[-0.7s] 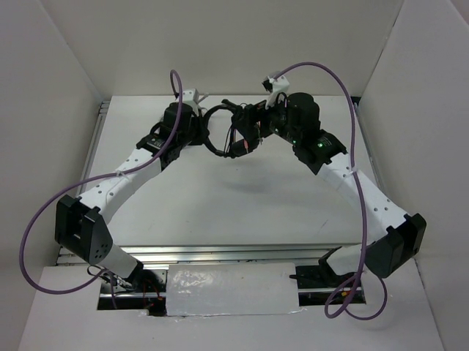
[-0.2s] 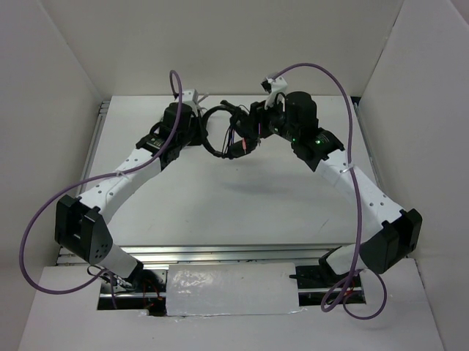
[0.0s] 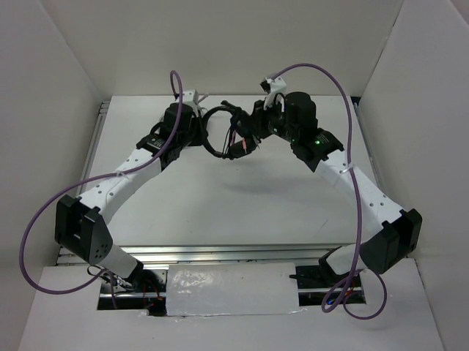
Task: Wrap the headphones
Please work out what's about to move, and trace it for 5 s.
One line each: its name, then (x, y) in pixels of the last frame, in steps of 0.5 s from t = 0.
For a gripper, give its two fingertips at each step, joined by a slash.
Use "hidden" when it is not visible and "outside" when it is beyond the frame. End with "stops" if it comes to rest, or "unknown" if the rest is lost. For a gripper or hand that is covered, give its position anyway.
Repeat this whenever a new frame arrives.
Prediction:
black headphones: (229, 131) (229, 127) (228, 130) (229, 125) (230, 127) (230, 138) (237, 140) (247, 135) stops
robot's left gripper: (204, 133)/(207, 133) (205, 129)/(207, 129) (203, 132)/(206, 131) (206, 129)/(209, 129) (207, 130)/(209, 129) (206, 144)/(208, 144) (214, 151)/(216, 151) (226, 144)/(228, 144) (225, 146)/(229, 145) (222, 141)/(232, 138) (217, 124)/(238, 119)
robot's right gripper: (244, 121)/(245, 120) (233, 122)/(233, 122) (222, 139)/(222, 139) (224, 141)/(234, 139) (227, 138)/(253, 135) (259, 139)/(287, 143) (280, 151)/(306, 159) (290, 151)/(315, 160) (291, 152)/(315, 162) (288, 154)/(312, 163) (287, 154)/(311, 163)

